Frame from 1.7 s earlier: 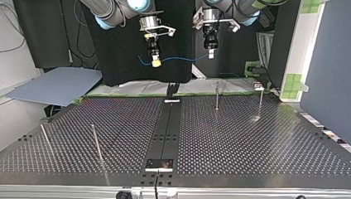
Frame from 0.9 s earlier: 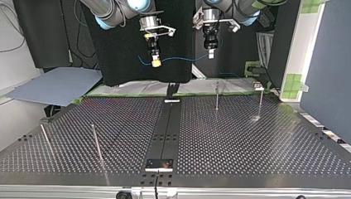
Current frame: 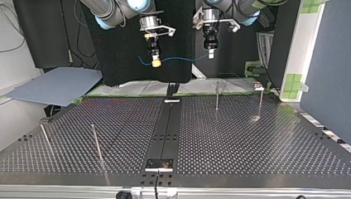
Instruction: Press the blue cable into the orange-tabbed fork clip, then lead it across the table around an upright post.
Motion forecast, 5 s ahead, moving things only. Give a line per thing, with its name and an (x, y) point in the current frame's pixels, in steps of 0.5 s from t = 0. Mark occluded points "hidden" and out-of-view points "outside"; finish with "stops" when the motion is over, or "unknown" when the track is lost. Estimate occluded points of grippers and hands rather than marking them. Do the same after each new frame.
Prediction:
robot's left gripper: (211, 57) (211, 57) (211, 57) (211, 57) (211, 57) (211, 57) (211, 57) (211, 57) (212, 57) (216, 49) (217, 51)

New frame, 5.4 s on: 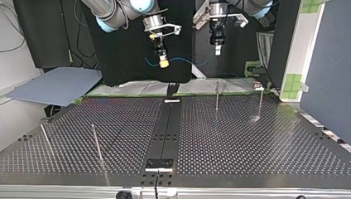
blue cable: (190, 62) (188, 68) (189, 72) (196, 77) (199, 77) (199, 77) (197, 78) (197, 79) stops
robot's left gripper: (218, 54) (221, 62) (227, 69) (233, 76) (236, 77) (233, 77) (230, 79) (231, 84) stops
robot's right gripper: (165, 63) (158, 75) (158, 77) (166, 84) (170, 80) (170, 80) (168, 81) (166, 83) stops

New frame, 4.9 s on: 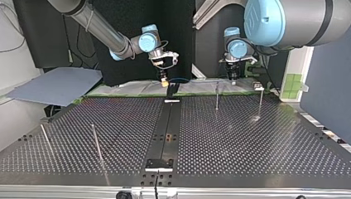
blue cable: (197, 81) (197, 82) (196, 84) (194, 87) (193, 88) (193, 90) (192, 90) stops
robot's left gripper: (234, 84) (234, 87) (233, 91) (232, 96) (232, 99) (233, 95) (229, 84) (226, 80) (223, 74) (221, 80) (221, 80)
robot's right gripper: (165, 83) (165, 83) (163, 84) (158, 88) (155, 92) stops

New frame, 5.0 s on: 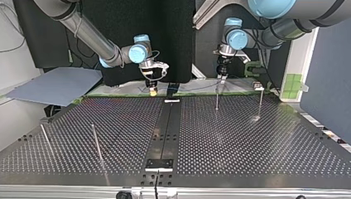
robot's left gripper: (221, 80) (221, 81) (219, 77) (220, 78) (220, 81) (220, 81) (220, 81) (220, 80) (214, 77) (210, 79) (209, 85)

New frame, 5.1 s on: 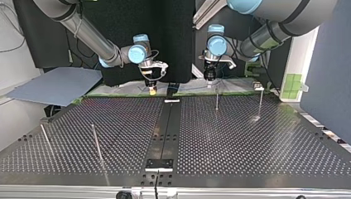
blue cable: (185, 91) (184, 91) (183, 92) (183, 92) (183, 91) (182, 92) (182, 92) (181, 93) (177, 100) (173, 108) (169, 116)
robot's left gripper: (209, 85) (208, 91) (207, 92) (208, 92) (208, 93) (208, 92) (208, 92) (206, 93) (200, 98) (197, 102) (192, 104)
robot's right gripper: (153, 91) (154, 91) (154, 91) (154, 90) (154, 90) (154, 90) (154, 90) (154, 91) (150, 97) (146, 106) (140, 114)

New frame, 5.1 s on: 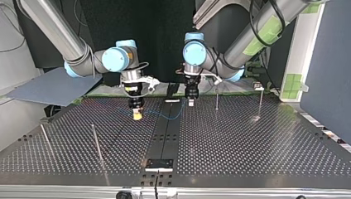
blue cable: (168, 118) (164, 125) (161, 132) (155, 139) (146, 150) (140, 156) (128, 159) (119, 158) (109, 149) (105, 145) (104, 147)
robot's left gripper: (191, 105) (191, 111) (184, 116) (181, 122) (173, 132) (168, 140) (159, 146) (152, 148) (150, 156) (152, 158) (147, 156)
robot's right gripper: (139, 114) (134, 118) (128, 125) (117, 132) (104, 138) (94, 139) (80, 141) (67, 141) (56, 141) stops

